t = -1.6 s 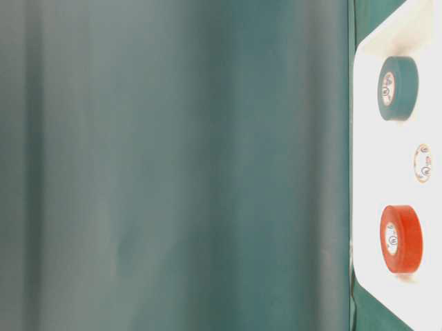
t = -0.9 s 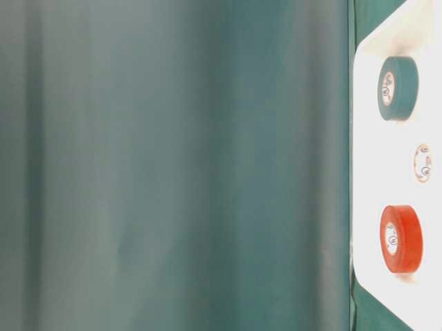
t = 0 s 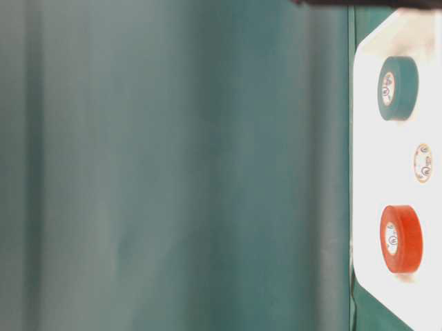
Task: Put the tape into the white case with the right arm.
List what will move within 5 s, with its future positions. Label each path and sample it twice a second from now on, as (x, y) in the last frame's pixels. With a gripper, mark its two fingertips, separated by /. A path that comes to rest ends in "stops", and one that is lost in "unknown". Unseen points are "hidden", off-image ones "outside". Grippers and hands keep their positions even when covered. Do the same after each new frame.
black tape roll: hidden hidden hidden hidden hidden (441, 99) (441, 107) (393, 129) (347, 145) (343, 150) (373, 164)
robot's right gripper: outside outside outside outside outside outside outside (406, 121)/(400, 123) (359, 151)/(355, 151) (358, 151)/(354, 150) (365, 153)/(348, 149)

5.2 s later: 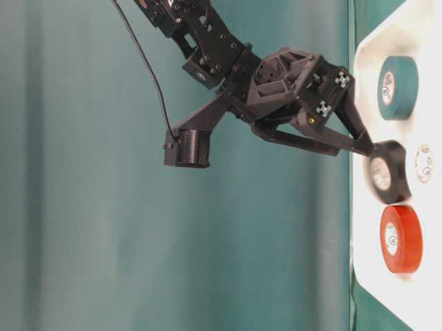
robot's right gripper: (373, 156)/(341, 147) (371, 98)/(338, 98) outside outside outside outside outside outside outside outside outside

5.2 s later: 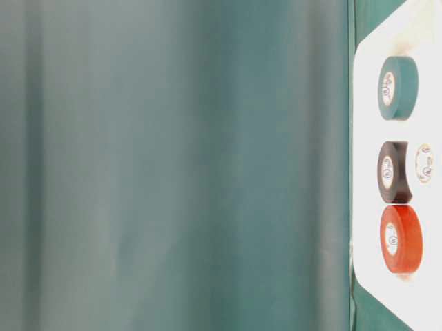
blue tape roll: hidden hidden hidden (441, 7) (432, 31) (409, 55) (390, 58) (381, 49) (400, 60) (426, 84) (425, 85)
robot's right gripper: outside outside outside outside (441, 34)/(433, 39) (383, 64)/(379, 65) (375, 63)/(371, 64) (364, 51)/(360, 52) (366, 50)/(362, 51) (390, 47)/(352, 52) outside

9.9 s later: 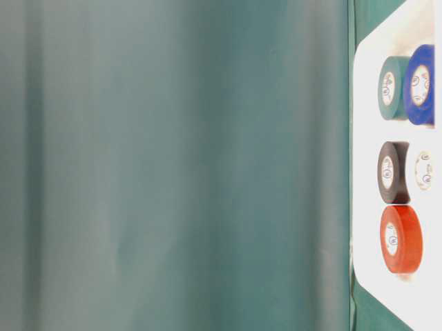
yellow tape roll: hidden hidden hidden (441, 290) (410, 264) (383, 244) (410, 251) (430, 255) stops
robot's right gripper: outside outside outside outside (399, 264)/(393, 261) (368, 241)/(364, 238) (376, 249)/(354, 233) (352, 204)/(320, 184) (351, 64)/(321, 70) outside outside

